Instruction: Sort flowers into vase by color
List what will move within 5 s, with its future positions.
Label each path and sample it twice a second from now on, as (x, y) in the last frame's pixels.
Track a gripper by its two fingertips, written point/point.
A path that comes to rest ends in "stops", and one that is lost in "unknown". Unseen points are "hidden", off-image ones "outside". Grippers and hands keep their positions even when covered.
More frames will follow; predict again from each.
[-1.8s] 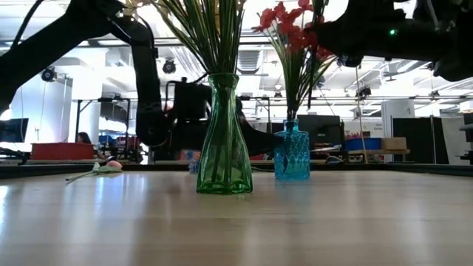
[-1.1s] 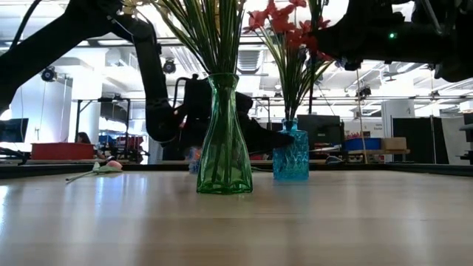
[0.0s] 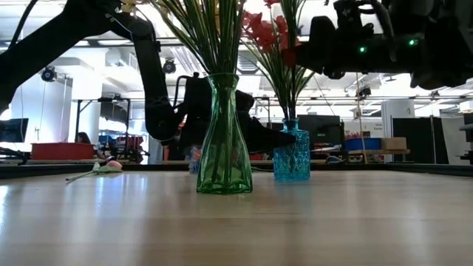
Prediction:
red flower stem with long leaves: (293, 53) (293, 56) (295, 62) (300, 58) (305, 55) (305, 53) (303, 63) (302, 62) (302, 60) (300, 62) (299, 68)
robot's right gripper: (284, 54)/(284, 54) (285, 57)/(285, 57) (287, 63)/(293, 69) (293, 67)/(301, 76) (290, 50)/(297, 58) (292, 53)/(292, 53) (290, 72)/(290, 72) (292, 71)/(295, 73) (294, 53)/(299, 59) (294, 62)/(294, 63) (297, 72)/(297, 72)

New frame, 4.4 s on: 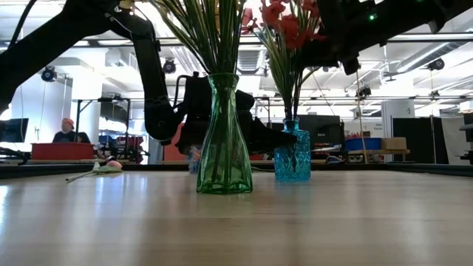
red flower stem with long leaves: (301, 61) (299, 67) (299, 71) (299, 72) (298, 72) (296, 72) (294, 69) (295, 72) (296, 74) stops
robot's right gripper: (294, 62)/(295, 62) (296, 70)/(297, 70) (295, 76)/(295, 76) (294, 85)/(294, 85) (295, 93)/(295, 93) (294, 75)/(297, 78) (287, 64)/(290, 68) (290, 71)/(290, 71) (296, 84)/(296, 84) (295, 82)/(298, 84) (305, 66)/(312, 74)

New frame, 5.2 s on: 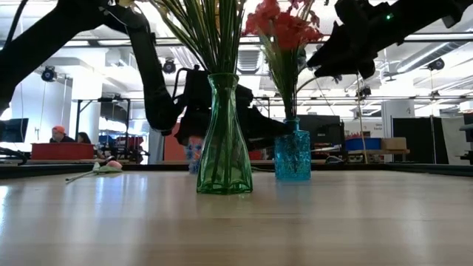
pale pink rose: (99, 171) (99, 171) (99, 171) (99, 171) (104, 169) (116, 166) (151, 83) hidden hidden hidden hidden
robot's left gripper: (290, 136)/(292, 128) (260, 141)/(259, 130) (159, 136)/(169, 133) (78, 156)/(98, 165) (93, 171)/(106, 174) (101, 171)/(102, 171) (151, 94)/(151, 94) outside outside outside outside
robot's right gripper: (309, 65)/(315, 73) (309, 69)/(314, 77) (309, 68)/(314, 76) (312, 63)/(314, 71) (313, 58)/(315, 68) (314, 57)/(315, 68) (319, 43)/(318, 57) (318, 5)/(313, 20) outside outside outside

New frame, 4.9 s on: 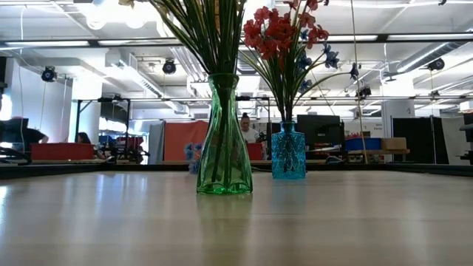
pale pink rose: hidden hidden hidden hidden hidden (370, 11) (344, 30) (338, 37) (315, 35) (316, 35) (306, 31)
robot's left gripper: outside outside outside outside outside outside (82, 42)/(77, 26) (103, 97)/(109, 83) (139, 115)/(145, 113) (153, 64)/(151, 62) (195, 113)/(194, 104)

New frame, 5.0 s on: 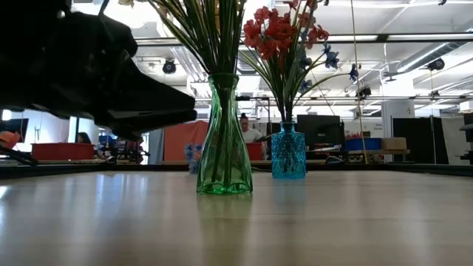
pale pink rose: (306, 31) (296, 31) (294, 28) (279, 22) (265, 20) (257, 22) (252, 23) (245, 27) (239, 36) (236, 50) (234, 61)
robot's left gripper: (195, 113)/(194, 104) (211, 120)/(211, 109) (227, 114)/(228, 107) (235, 115)/(235, 109) (235, 113)/(235, 110) (235, 115)/(234, 112) (234, 117)/(233, 113) stops

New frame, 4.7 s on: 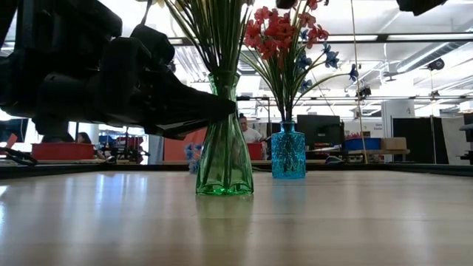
pale pink rose: (235, 55) (234, 65) (233, 74) (233, 75) (231, 77) (230, 79) stops
robot's left gripper: (234, 119)/(233, 115) (234, 119)/(232, 115) (234, 119)/(232, 115) (233, 120)/(232, 116) (233, 119)/(231, 115) (233, 118)/(231, 112) (218, 106)/(214, 93) (167, 83)/(156, 64) (178, 119)/(173, 106) (198, 125)/(195, 125) (212, 130)/(212, 134)
robot's right gripper: outside outside outside outside outside outside/(256, 0) outside/(267, 11) outside/(303, 22) (375, 25)/(363, 52) (362, 12)/(352, 39) outside/(329, 22)

